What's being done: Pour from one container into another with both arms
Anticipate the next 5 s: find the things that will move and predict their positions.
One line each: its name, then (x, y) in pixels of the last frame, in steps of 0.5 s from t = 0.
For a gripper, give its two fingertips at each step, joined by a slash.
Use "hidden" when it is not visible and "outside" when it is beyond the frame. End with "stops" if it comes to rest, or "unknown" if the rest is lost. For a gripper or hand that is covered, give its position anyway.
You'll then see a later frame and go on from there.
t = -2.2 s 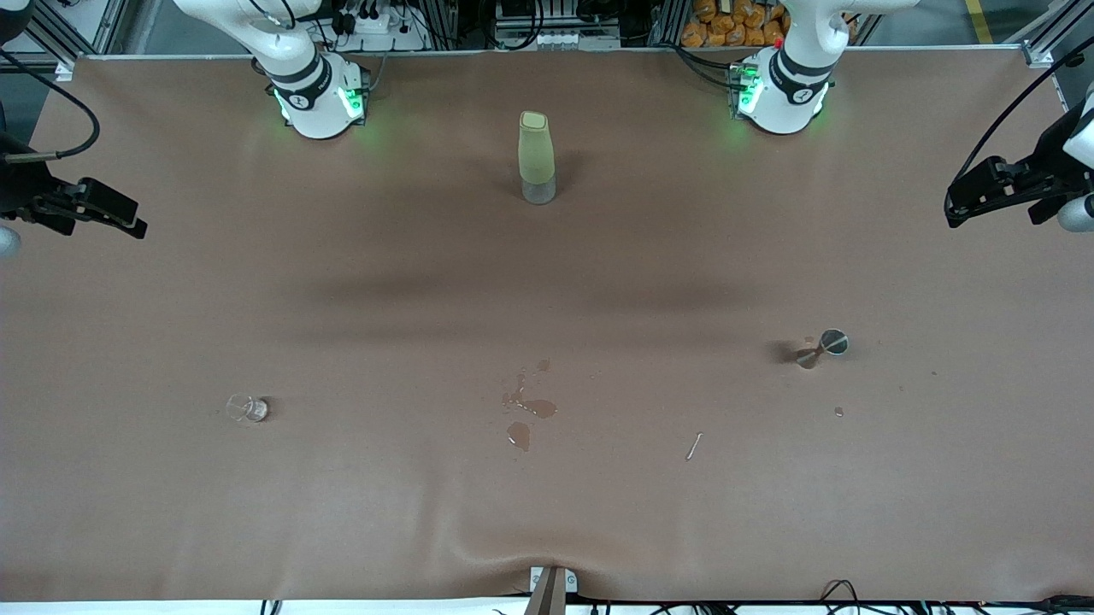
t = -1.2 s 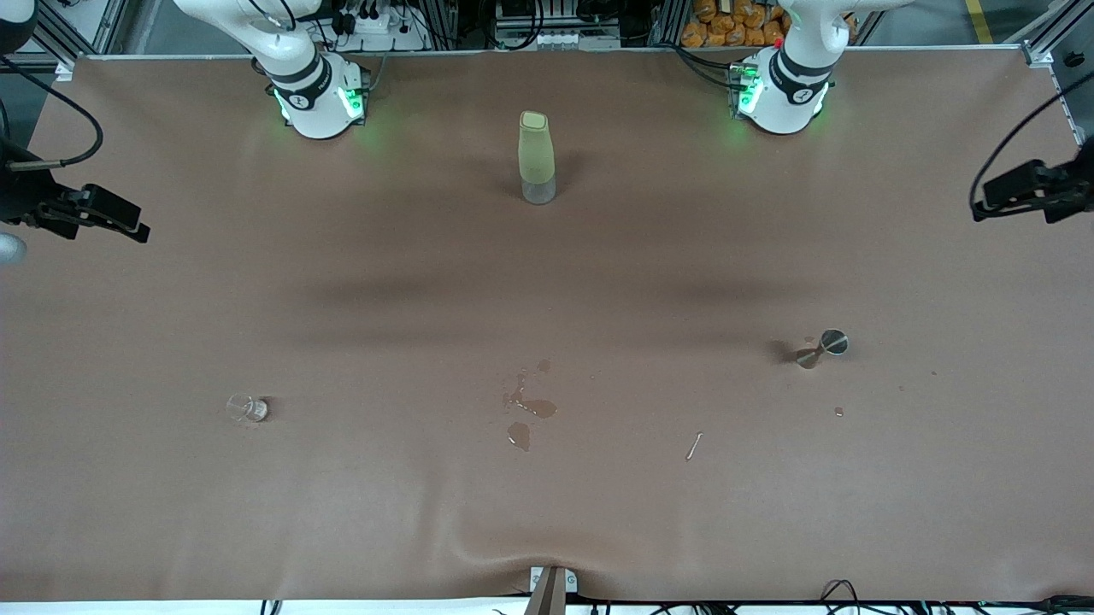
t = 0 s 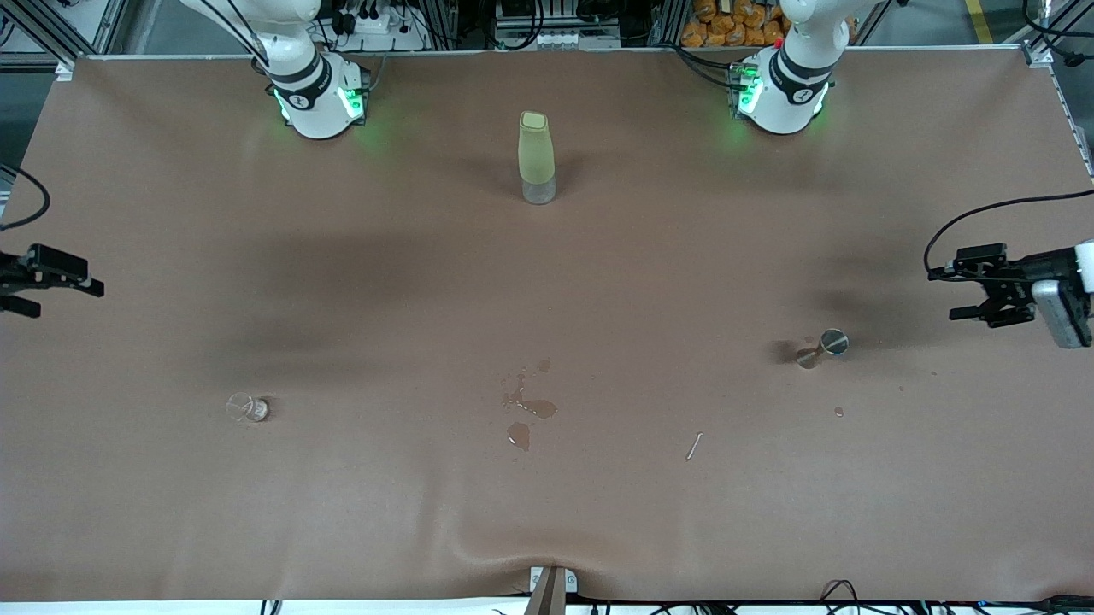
robot's left gripper: (930, 278)/(950, 314) (915, 283)/(929, 327) (899, 295)/(910, 339) (893, 303)/(904, 349) (884, 310)/(895, 357) (876, 309)/(888, 355) (858, 308)/(867, 351) (838, 317)/(848, 355) (818, 332)/(829, 369) (809, 337)/(820, 372) (808, 346)/(814, 365)
robot's right gripper: (40, 310)/(99, 291) (59, 339)/(108, 315) (83, 358)/(122, 326) (119, 380)/(146, 338) (153, 403)/(175, 356) (180, 416)/(204, 371) (205, 422)/(229, 378) (223, 428)/(248, 386) (250, 436)/(274, 394) (263, 432)/(278, 407) (271, 424)/(275, 417)

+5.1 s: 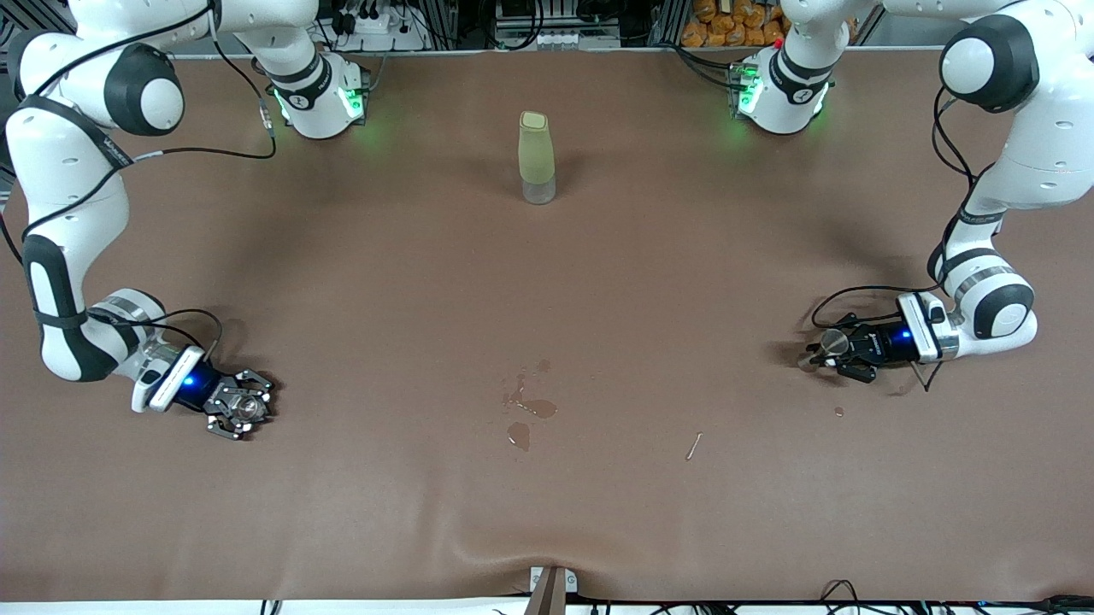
small clear glass beaker: (251, 407) (286, 425) (337, 422) (388, 416) (422, 404) (462, 385) (501, 357) (534, 338) (546, 332) (547, 334) (553, 340)
steel double-cone jigger: (822, 349) (819, 350) (764, 359) (701, 370) (635, 375) (586, 383) (574, 392) (569, 397) stops
robot's left gripper: (808, 349)/(812, 363) (806, 351)/(809, 361) (772, 359)/(773, 370) (685, 367)/(685, 378) (623, 374)/(624, 385) (572, 383)/(575, 394) (564, 395)/(567, 406) (552, 396)/(556, 407) stops
robot's right gripper: (272, 424)/(275, 418) (312, 440)/(315, 435) (361, 442)/(363, 436) (424, 422)/(425, 414) (455, 410)/(456, 402) (502, 386)/(503, 379) (537, 354)/(538, 347) (582, 330)/(583, 324) (587, 321)/(588, 316) (587, 317)/(588, 312) (593, 322)/(595, 318)

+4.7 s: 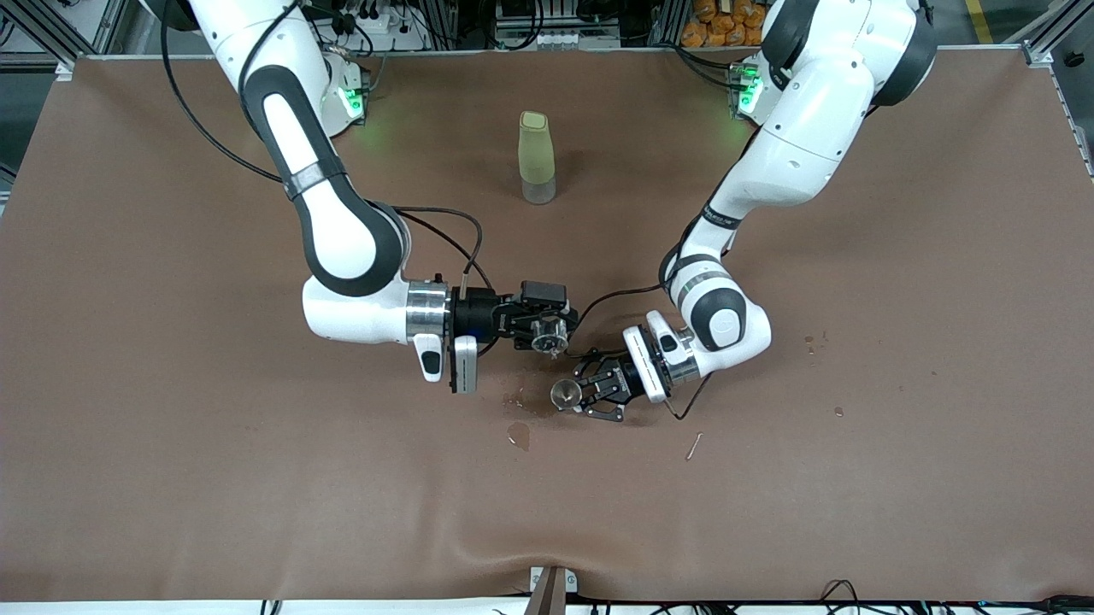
small clear glass beaker: (549, 337) (557, 344) (562, 353) (562, 358) (562, 361) (562, 364) (563, 369) (564, 375) (538, 394) (449, 428) (353, 440)
steel double-cone jigger: (566, 398) (566, 400) (569, 401) (569, 401) (569, 401) (569, 401) (575, 405) (587, 411) (643, 416) (730, 406) (795, 381)
robot's left gripper: (554, 399)/(557, 410) (554, 400)/(558, 411) (556, 402)/(560, 413) (558, 403)/(562, 414) (558, 402)/(562, 413) (558, 402)/(562, 413) (557, 401)/(561, 412) (571, 409)/(576, 420) (626, 418)/(630, 429) (713, 405)/(716, 416) (788, 373)/(789, 385)
robot's right gripper: (589, 320)/(590, 316) (597, 326)/(599, 322) (603, 335)/(605, 332) (603, 338)/(605, 336) (604, 342)/(606, 340) (605, 342)/(607, 341) (607, 355)/(609, 354) (608, 360)/(609, 359) (585, 381)/(587, 378) (495, 423)/(496, 417) (378, 447)/(380, 441)

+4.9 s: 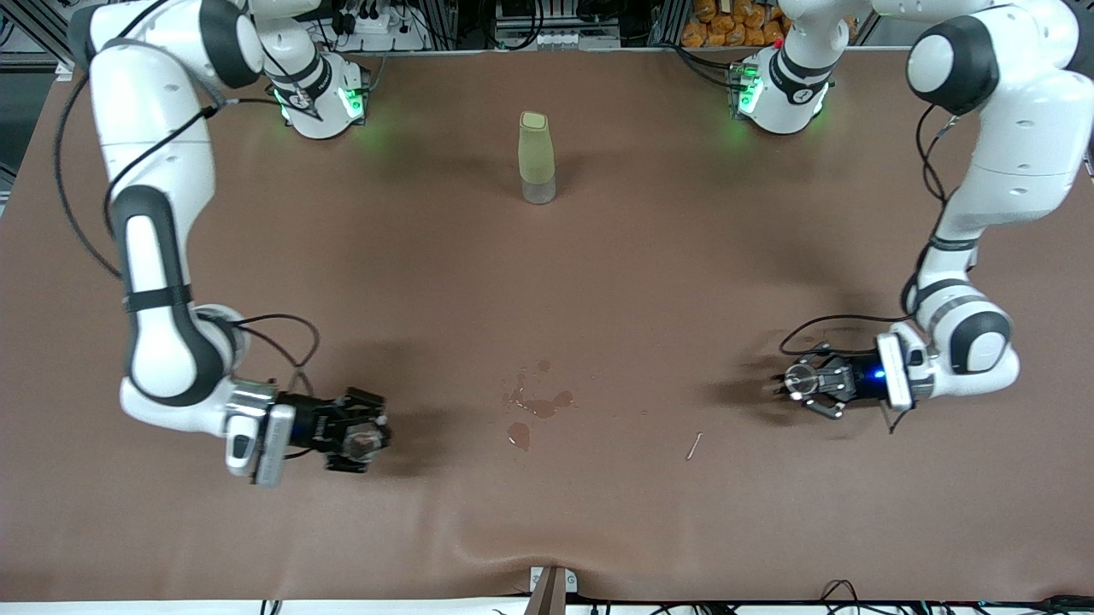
small clear glass beaker: (364, 441) (308, 435) (253, 429) (222, 424) stops
steel double-cone jigger: (791, 384) (811, 367) (831, 350) (841, 339) stops
robot's left gripper: (774, 380)/(776, 392) (825, 349)/(826, 360) (834, 336)/(834, 346) (823, 335)/(824, 345) (820, 334)/(821, 346) (830, 322)/(835, 362) (892, 308)/(894, 353) (960, 306)/(968, 349) (969, 299)/(996, 332) (926, 295)/(978, 312) (939, 279)/(1005, 290)
robot's right gripper: (399, 444)/(401, 437) (304, 458)/(307, 452) (247, 449)/(250, 443) (249, 440)/(253, 434) (244, 446)/(260, 415) (211, 446)/(231, 401) (158, 438)/(180, 389) (142, 403)/(175, 349) (108, 328)/(157, 279) (56, 246)/(122, 218) (49, 217)/(118, 212)

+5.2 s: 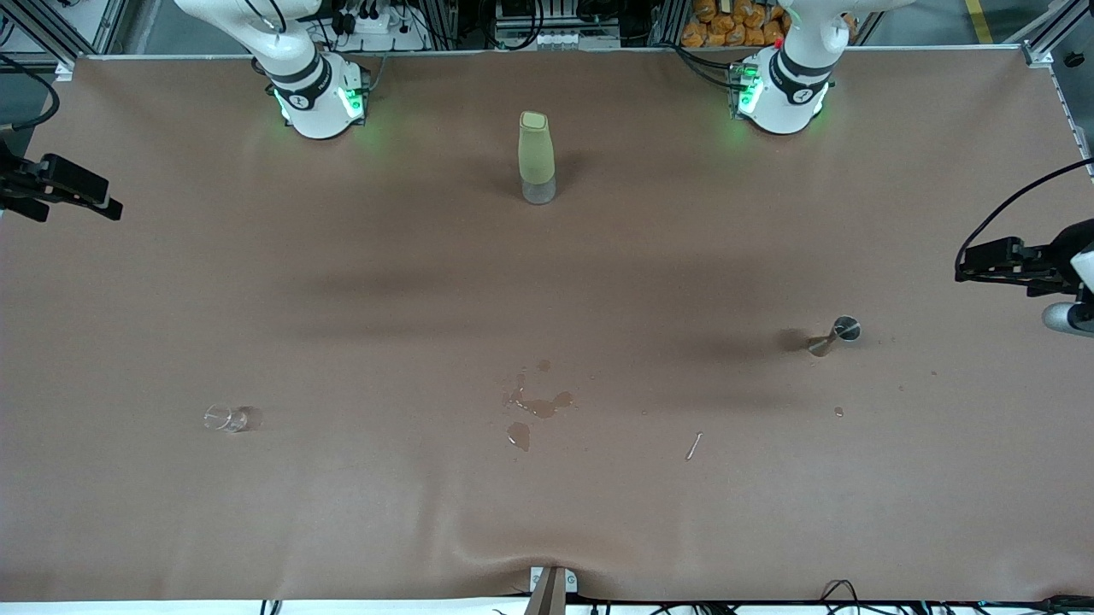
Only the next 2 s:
robot's left gripper: (959, 276)/(1025, 289) (980, 235)/(1054, 242) (928, 214)/(1001, 209) (892, 232)/(960, 226) (888, 213)/(958, 205)
robot's right gripper: (49, 215)/(117, 213) (50, 212)/(118, 211) (45, 212)/(114, 212) (5, 206)/(72, 211) (31, 199)/(99, 201)

